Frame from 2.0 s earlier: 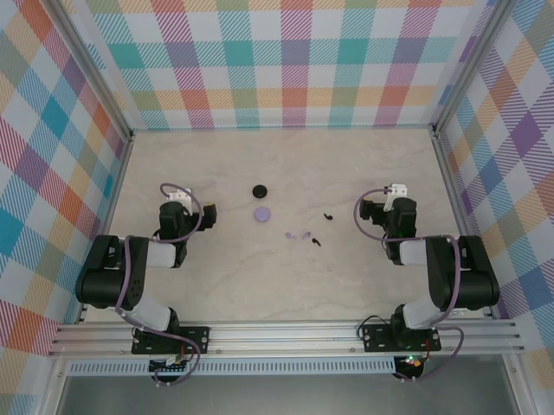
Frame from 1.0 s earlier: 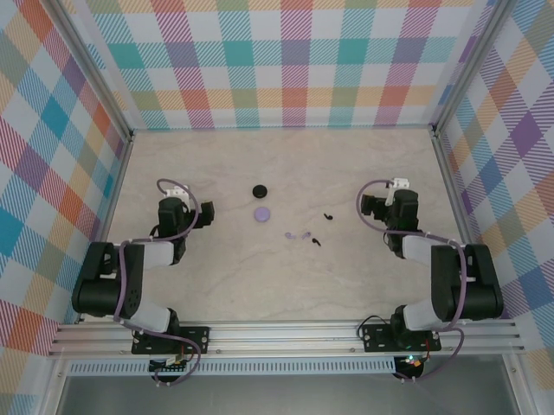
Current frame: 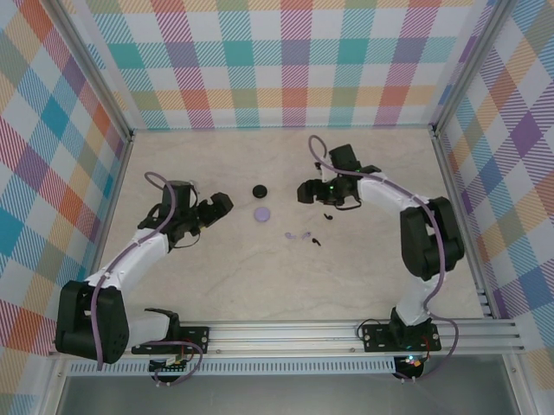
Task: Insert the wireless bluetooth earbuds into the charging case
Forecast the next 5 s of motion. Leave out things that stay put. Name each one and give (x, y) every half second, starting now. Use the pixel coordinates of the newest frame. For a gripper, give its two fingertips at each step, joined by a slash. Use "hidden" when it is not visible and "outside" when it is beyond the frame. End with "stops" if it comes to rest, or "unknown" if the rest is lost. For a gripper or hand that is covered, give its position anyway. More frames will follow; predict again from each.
purple charging case: (262, 214) (262, 214) (262, 214) (262, 214) (262, 214) (262, 215) (262, 215) (263, 212) (263, 204) (264, 196) (268, 187)
robot's left gripper: (209, 219)/(229, 205) (235, 232)/(248, 221) (245, 226)/(254, 217) (254, 219)/(261, 211) (256, 216)/(263, 208) (257, 216)/(264, 209) (257, 216)/(262, 211) (258, 216)/(263, 210) (260, 214)/(263, 210) (259, 207)/(261, 204) (265, 164)/(268, 163)
robot's right gripper: (300, 198)/(319, 200) (273, 204)/(282, 205) (268, 206)/(273, 207) (266, 209)/(271, 210) (269, 212)/(273, 213) (269, 212)/(274, 213) (267, 213)/(270, 214) (267, 213)/(270, 214) (268, 212)/(271, 214) (284, 199)/(291, 203) (299, 177)/(305, 179)

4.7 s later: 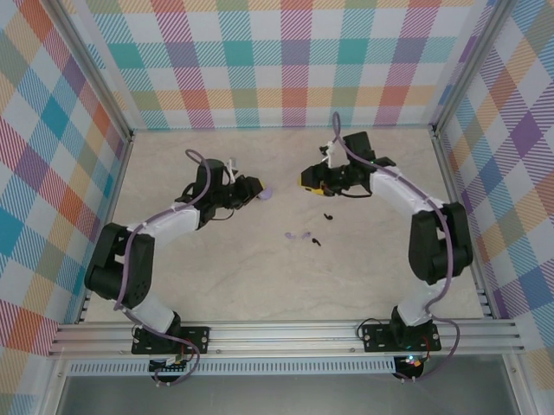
purple charging case: (264, 193) (271, 182) (277, 172) (280, 173) (281, 172) (281, 171) (281, 169) (281, 170) (282, 173) stops
robot's left gripper: (261, 190)/(264, 188) (269, 161)/(271, 160) (275, 166)/(277, 167) (279, 169)/(281, 169) (279, 168)/(281, 168) (276, 169)/(283, 170) (278, 172)/(283, 173) (281, 176)/(284, 177) (282, 179)/(285, 180) (282, 179)/(284, 179) (283, 182)/(285, 184)
robot's right gripper: (297, 184)/(305, 189) (296, 176)/(301, 178) (286, 173)/(288, 173) (283, 172)/(285, 172) (284, 173)/(285, 173) (284, 170)/(285, 170) (284, 170)/(285, 170) (284, 171)/(285, 171) (286, 175)/(286, 174) (285, 177)/(288, 175) (292, 176)/(300, 171)

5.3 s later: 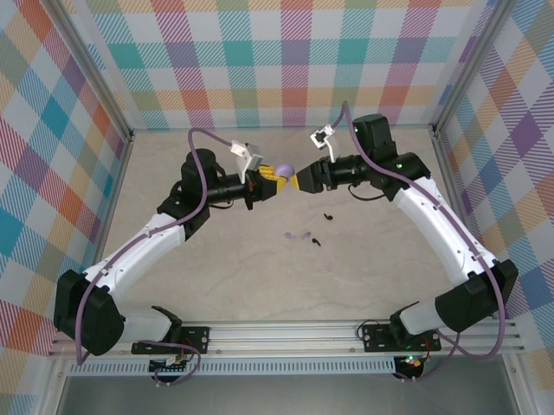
purple charging case: (283, 174) (286, 176) (286, 179) (288, 181) (282, 188) (276, 191) (272, 193) stops
robot's left gripper: (283, 177)/(285, 180) (287, 181)/(289, 185) (286, 185)/(288, 188) (287, 186)/(288, 190) (282, 193)/(283, 197) (276, 198)/(278, 202) (271, 200)/(272, 204) stops
robot's right gripper: (291, 181)/(299, 176) (291, 180)/(299, 175) (292, 176)/(302, 171) (301, 169)/(314, 164) (320, 194)/(336, 192) (311, 230)/(322, 230) (298, 236)/(307, 236) (297, 236)/(305, 237) (299, 235)/(307, 235) (300, 232)/(308, 232) (303, 230)/(311, 230)

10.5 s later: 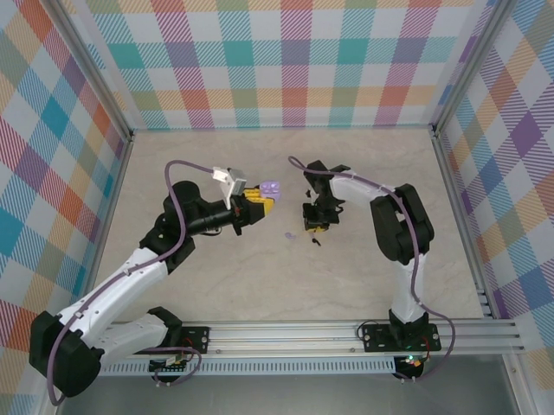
purple charging case: (269, 191) (271, 193) (270, 196) (274, 194) (279, 193) (286, 192) (292, 191) (292, 188) stops
purple earbud: (313, 232) (316, 226) (312, 208) (309, 188) (305, 183) (300, 182) (296, 181) (293, 183) stops
robot's left gripper: (270, 198)/(272, 201) (273, 198)/(275, 200) (271, 204)/(273, 205) (274, 201)/(277, 202) (283, 196)/(285, 198) (292, 201)/(293, 203) (292, 198)/(294, 200) (292, 194)/(293, 197) stops
robot's right gripper: (310, 230)/(314, 230) (314, 222)/(318, 223) (311, 204)/(313, 206) (308, 184)/(311, 186) (309, 168)/(311, 169) (299, 169)/(301, 170) (296, 172)/(298, 171) (293, 175)/(296, 175) stops

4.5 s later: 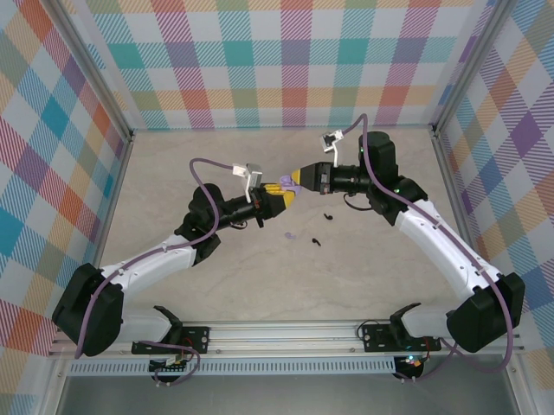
purple charging case: (290, 186) (289, 186) (287, 187) (278, 192) (272, 194) stops
purple earbud: (292, 184) (291, 185) (290, 185) (283, 190) (277, 193) stops
robot's left gripper: (291, 192)/(293, 194) (290, 191)/(292, 193) (288, 193)/(289, 196) (277, 199)/(279, 202) (272, 202)/(274, 205) stops
robot's right gripper: (292, 176)/(295, 176) (293, 179)/(296, 178) (296, 179)/(304, 178) (311, 185)/(323, 187) (294, 217)/(305, 217) (282, 232)/(294, 228) (283, 235)/(295, 229) (285, 235)/(297, 229) (292, 229)/(301, 225) stops

